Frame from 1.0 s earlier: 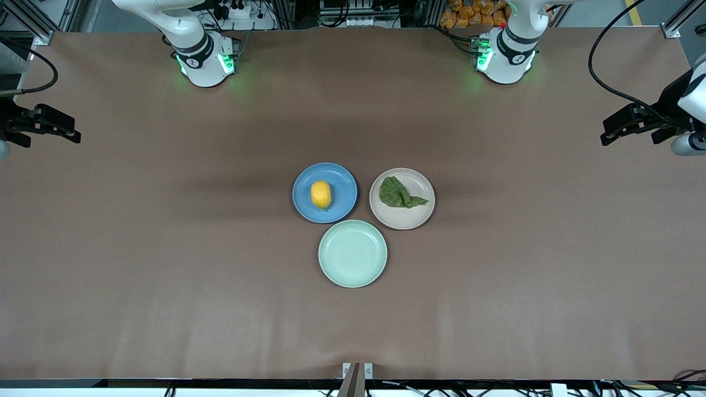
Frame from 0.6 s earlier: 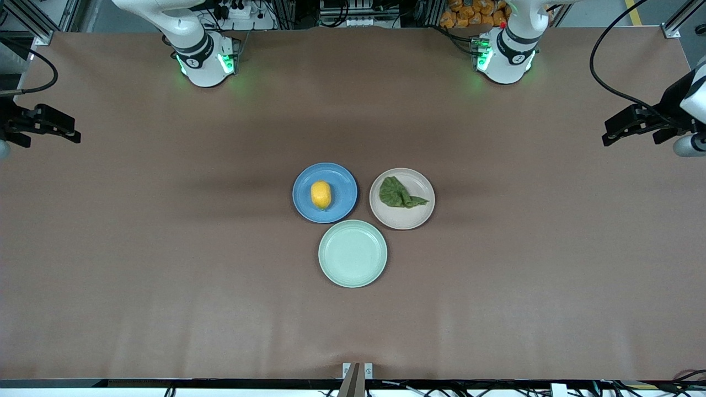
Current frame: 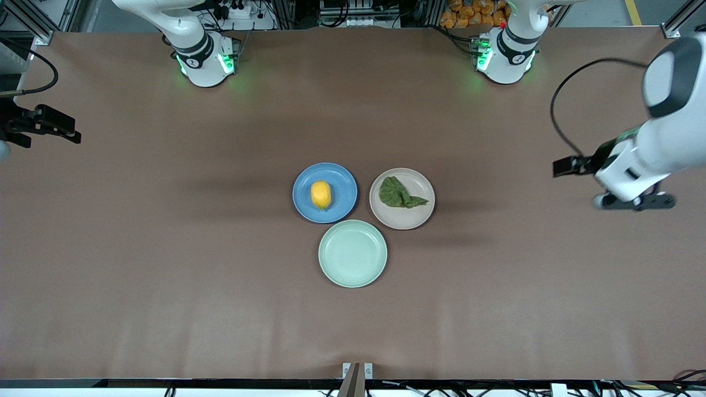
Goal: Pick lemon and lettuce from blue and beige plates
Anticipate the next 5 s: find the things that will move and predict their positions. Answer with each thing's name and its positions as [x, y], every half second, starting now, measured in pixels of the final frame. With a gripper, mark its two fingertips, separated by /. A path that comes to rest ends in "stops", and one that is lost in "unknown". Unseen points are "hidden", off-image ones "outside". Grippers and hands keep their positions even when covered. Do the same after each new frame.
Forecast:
green lettuce leaf: [399, 194] [399, 194] [399, 194] [399, 194] [399, 194] [399, 194] [399, 194] [414, 198] [490, 209] [524, 217] [526, 222]
robot's left gripper: [556, 173]/[595, 172] [497, 190]/[532, 184] [440, 196]/[470, 184] [401, 196]/[426, 182] [389, 198]/[412, 183] [394, 196]/[404, 189] [397, 195]/[398, 195] [413, 205]/[414, 204] [490, 211]/[492, 210] [526, 216]/[527, 216] [522, 223]/[534, 220]
robot's right gripper: [34, 144]/[79, 140] [35, 145]/[80, 141] [58, 162]/[100, 157] [96, 178]/[134, 170] [130, 191]/[167, 184] [179, 198]/[215, 195] [228, 196]/[261, 199] [274, 199]/[305, 202] [295, 200]/[324, 203] [306, 196]/[334, 198] [307, 196]/[333, 198]

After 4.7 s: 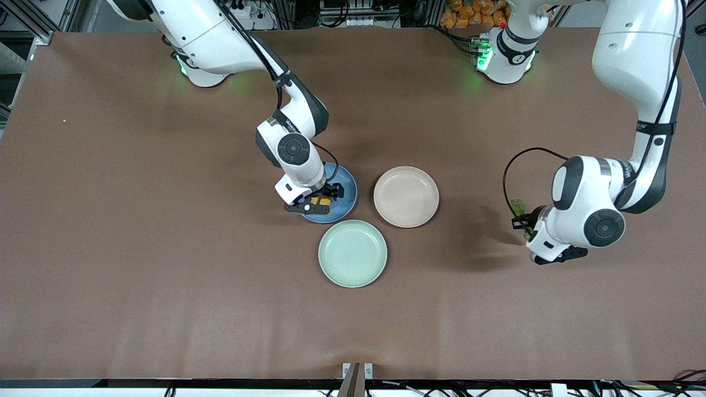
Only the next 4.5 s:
yellow lemon: [321, 194] [321, 194] [316, 199] [275, 209] [223, 216] [182, 220] [175, 222] [181, 222] stops
robot's left gripper: [523, 218]/[526, 218] [523, 227]/[545, 223] [559, 218]/[597, 212] [578, 175]/[622, 169] [581, 161]/[626, 157] [585, 152]/[631, 148] [590, 148]/[637, 146] stops
robot's right gripper: [307, 196]/[334, 198] [311, 196]/[332, 197] [312, 198]/[329, 199] [273, 206]/[292, 206] [214, 213]/[233, 210] [167, 218]/[186, 213] [169, 219]/[187, 215] [173, 223]/[191, 219] [166, 226]/[195, 219] [151, 229]/[183, 221]

